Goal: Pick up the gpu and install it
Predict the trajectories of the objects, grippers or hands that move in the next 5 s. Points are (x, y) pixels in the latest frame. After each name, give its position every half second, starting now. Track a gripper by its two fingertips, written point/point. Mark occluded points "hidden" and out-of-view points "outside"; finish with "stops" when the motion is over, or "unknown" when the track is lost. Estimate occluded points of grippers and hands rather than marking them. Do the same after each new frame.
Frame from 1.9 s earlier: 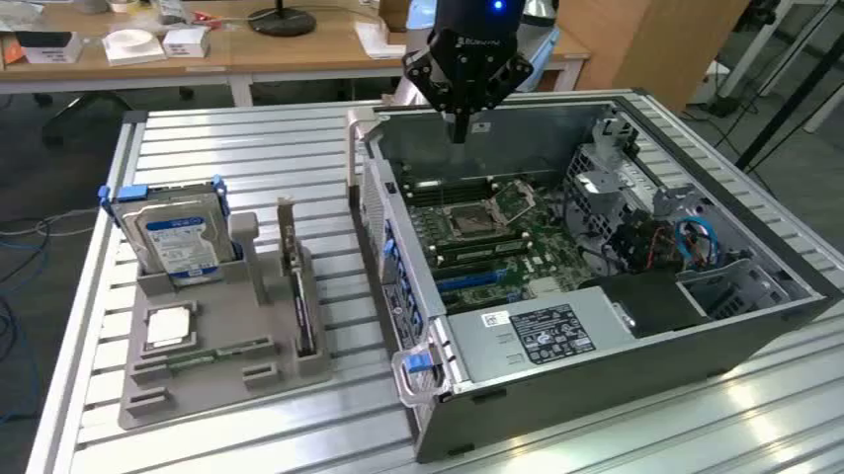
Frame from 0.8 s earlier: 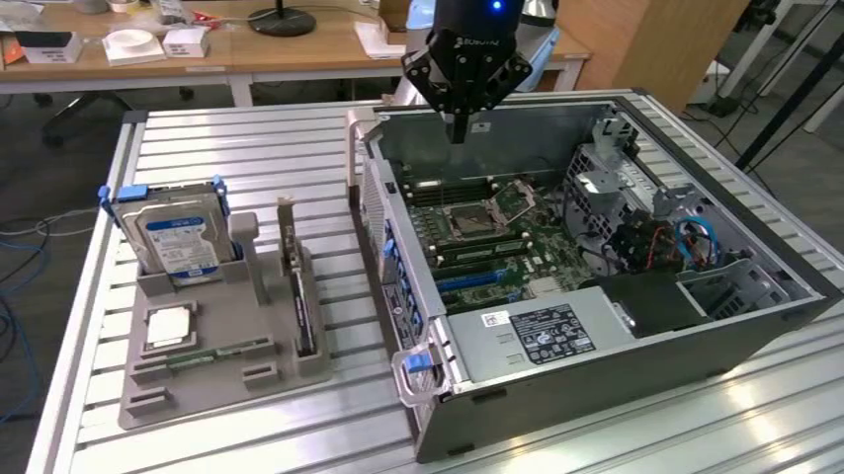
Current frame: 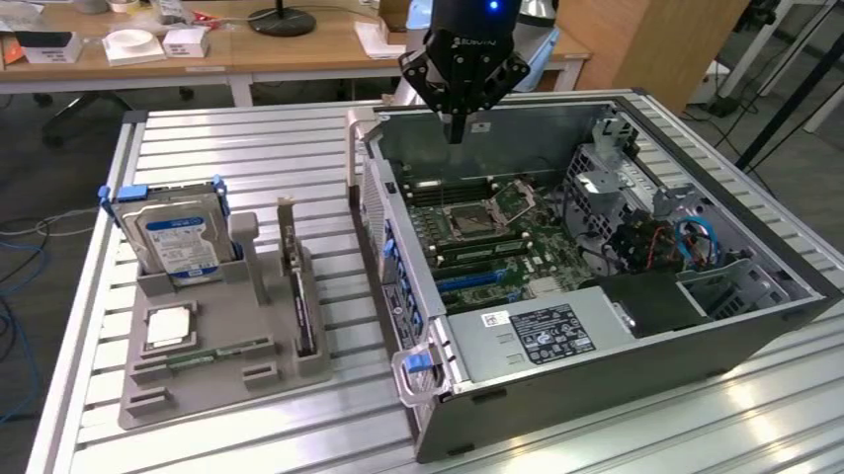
gripper: (452, 140)/(452, 140) (450, 140)/(450, 140) (450, 140)/(449, 140) (447, 140)/(447, 140) (445, 141)/(444, 141) (442, 141)/(441, 141) (439, 141)/(438, 141) (436, 141)/(436, 141) stops

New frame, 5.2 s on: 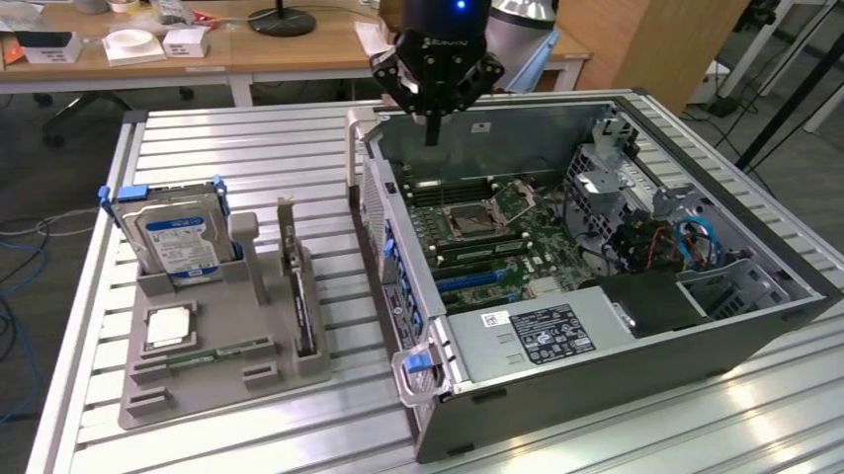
gripper: (429, 142)/(428, 142) (426, 142)/(425, 142) (423, 143)/(422, 143) (420, 143)/(420, 143) (417, 143)/(417, 143) (415, 143)/(414, 143) (412, 143)/(412, 144) (410, 144)/(409, 144) (407, 144)/(406, 144) stops

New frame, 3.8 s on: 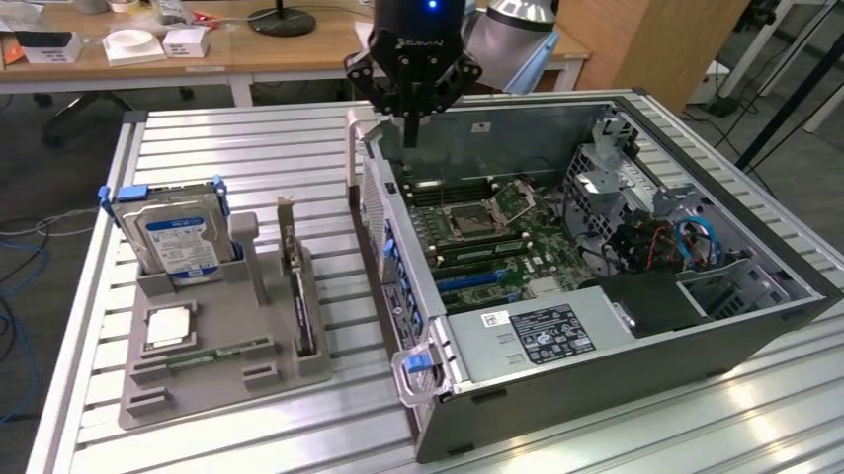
gripper: (408, 144)/(408, 144) (405, 144)/(405, 144) (403, 144)/(402, 144) (399, 145)/(399, 145) (395, 145)/(395, 145) (392, 145)/(391, 145) (387, 146)/(387, 146) (384, 146)/(383, 146) (380, 148)/(380, 148) (376, 149)/(375, 149) (370, 150)/(370, 150)

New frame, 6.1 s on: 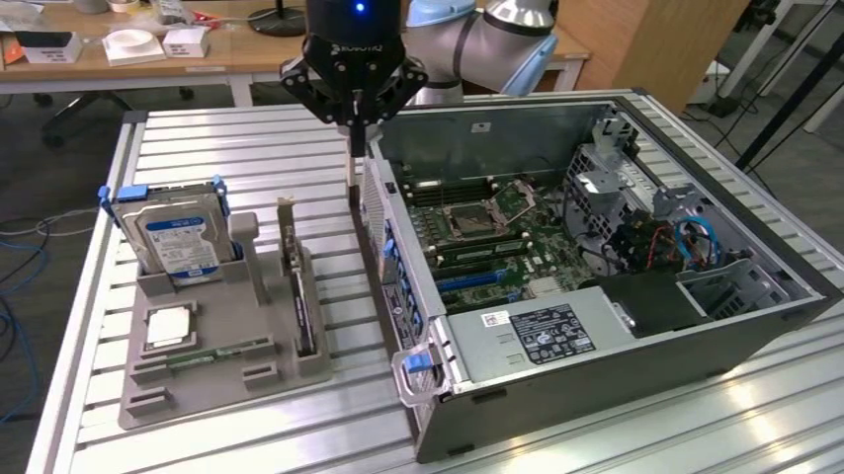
gripper: (358, 153)/(357, 153) (352, 154)/(351, 154) (346, 155)/(346, 155) (340, 156)/(340, 156) (334, 157)/(334, 158) (329, 158)/(328, 158) (323, 160)/(323, 160) (318, 162)/(318, 162) (313, 166)/(312, 166) (308, 172)/(308, 172) (304, 178)/(303, 178)

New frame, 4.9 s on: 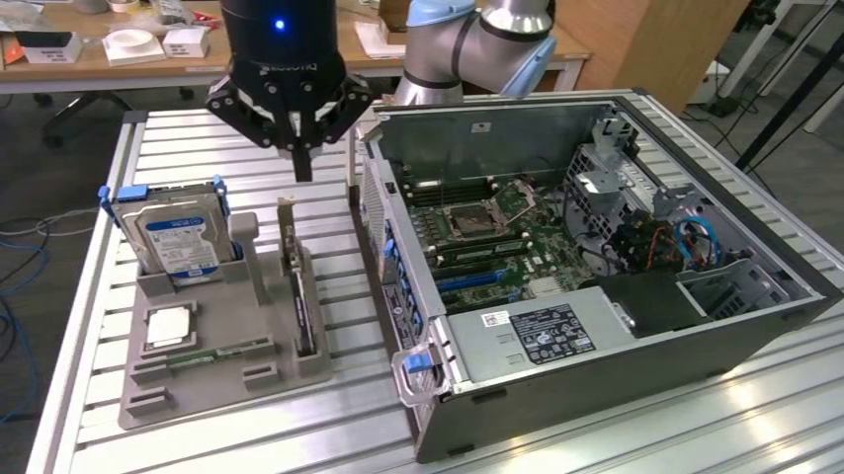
gripper: (305, 177)/(304, 177) (300, 183)/(299, 183) (294, 188)/(294, 189) (289, 192)/(288, 192) (281, 193)/(281, 193) (273, 194)/(272, 194) (272, 194)/(271, 194) (272, 194)/(271, 194) (272, 194)/(271, 194) (282, 194)/(261, 195) (293, 192)/(249, 195)

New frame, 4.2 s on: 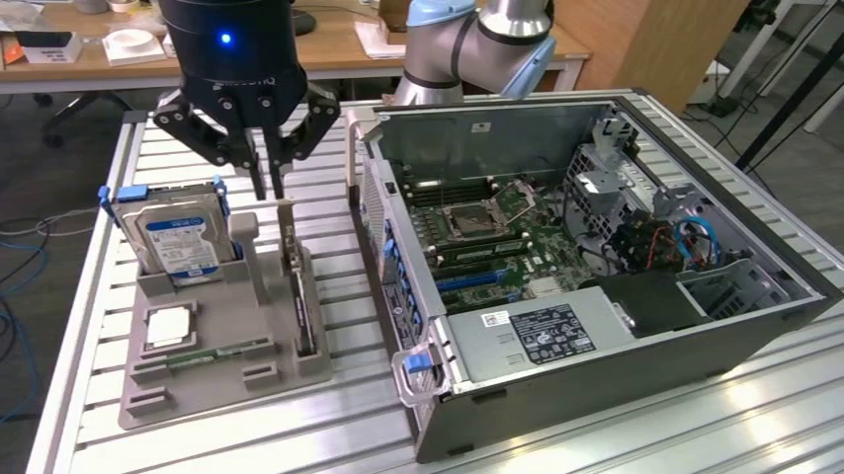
gripper: (275, 194)/(268, 195) (286, 193)/(256, 195) (296, 191)/(245, 195) stops

